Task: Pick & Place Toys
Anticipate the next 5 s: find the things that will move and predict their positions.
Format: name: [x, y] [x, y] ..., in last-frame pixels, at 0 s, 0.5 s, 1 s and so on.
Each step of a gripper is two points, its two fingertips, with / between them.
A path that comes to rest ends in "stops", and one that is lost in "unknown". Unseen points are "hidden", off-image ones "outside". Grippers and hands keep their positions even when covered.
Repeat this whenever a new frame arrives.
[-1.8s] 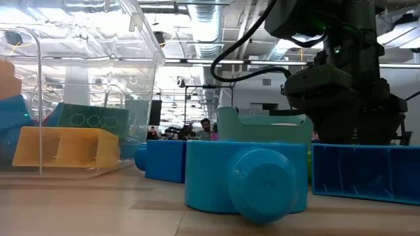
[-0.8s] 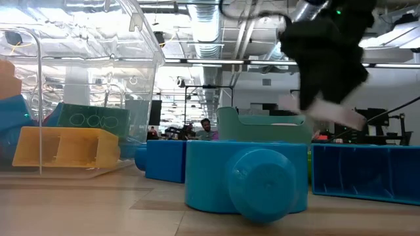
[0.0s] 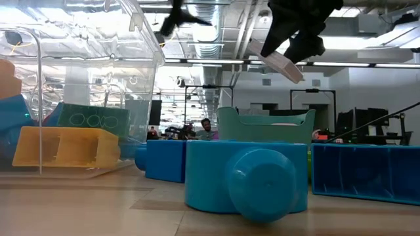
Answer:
flat pale pink box: [276, 61] [270, 58] [260, 52] [254, 50] [253, 50] [235, 50] [183, 56] [132, 69] [104, 80] [97, 91] [99, 105]
robot's left gripper: [217, 26]/[231, 0] [240, 43]/[254, 15] [239, 45]/[253, 17] [236, 49]/[248, 29] [240, 41]/[243, 36] [229, 41]/[232, 36] [174, 44]/[177, 41] [131, 63]/[134, 61] [105, 78]/[109, 78] [100, 82]/[104, 81] [104, 94]/[108, 93]
robot's right gripper: [263, 56]/[275, 70] [257, 54]/[270, 68] [247, 47]/[260, 63] [242, 42]/[254, 59] [241, 40]/[254, 59] [247, 40]/[261, 62] [259, 45]/[273, 67] [261, 44]/[276, 67] [263, 45]/[279, 68] [263, 48]/[279, 69] [261, 51]/[278, 71]

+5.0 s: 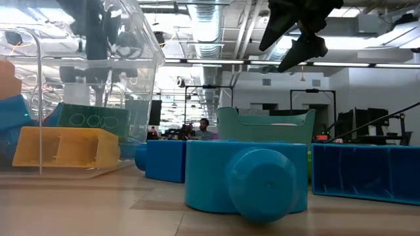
robot's left gripper: [104, 94]/[108, 93] [109, 106]/[113, 106] [107, 108]/[111, 108] [107, 109]/[115, 108] [109, 103]/[122, 101] [137, 75]/[147, 71] [171, 19]/[174, 4] outside outside outside outside
robot's right gripper: [261, 51]/[278, 71] [264, 51]/[280, 73] [268, 56]/[283, 75] [267, 57]/[282, 76] [265, 55]/[280, 74] [262, 57]/[278, 75] [260, 61]/[280, 80] [307, 93]/[325, 109] outside outside outside

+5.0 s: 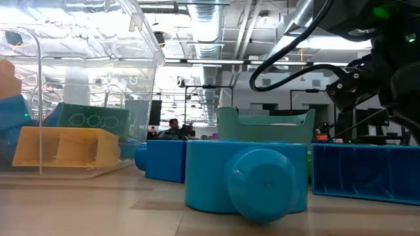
robot's right gripper: outside outside/[416, 166] [273, 40]/[282, 57] outside outside outside outside outside outside outside outside

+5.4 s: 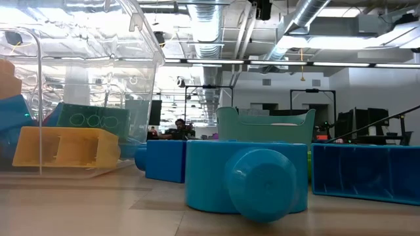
light blue building block: [8, 114] [8, 114] [14, 115] [23, 118] [26, 119] stops
robot's left gripper: outside [118, 6]/outside [61, 77]/[49, 62] [60, 76]/[52, 66] outside outside outside stops
robot's right gripper: outside outside outside outside [239, 27]/[251, 58] [256, 110]/[281, 120] [263, 135]/[291, 139] [267, 145]/[293, 148] [278, 156]/[300, 158] [287, 158]/[295, 158] [280, 125]/[288, 128]

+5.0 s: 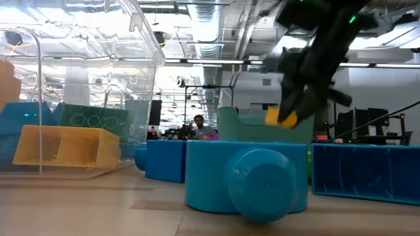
small orange block: [280, 117] hidden hidden hidden hidden hidden hidden [175, 1] hidden hidden hidden
robot's left gripper: outside outside outside outside outside outside [186, 3]/outside [157, 9]/outside [129, 5]/outside outside outside
robot's right gripper: [280, 125]/[288, 128] [246, 6]/[247, 19] outside outside outside outside outside/[227, 7] [244, 15]/[247, 42] [246, 29]/[252, 51] stops

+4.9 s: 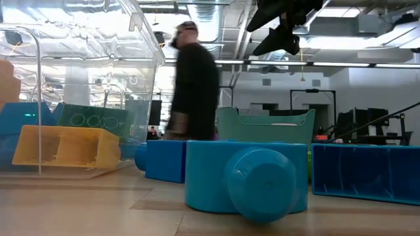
robot's right gripper: [248, 32]/[253, 54] [248, 32]/[253, 54] [248, 32]/[253, 54] [249, 32]/[254, 54] [257, 50]/[264, 70] [241, 84]/[240, 97] [223, 138]/[220, 140] [201, 173]/[204, 169] [205, 175]/[207, 173] [204, 84]/[207, 90] outside

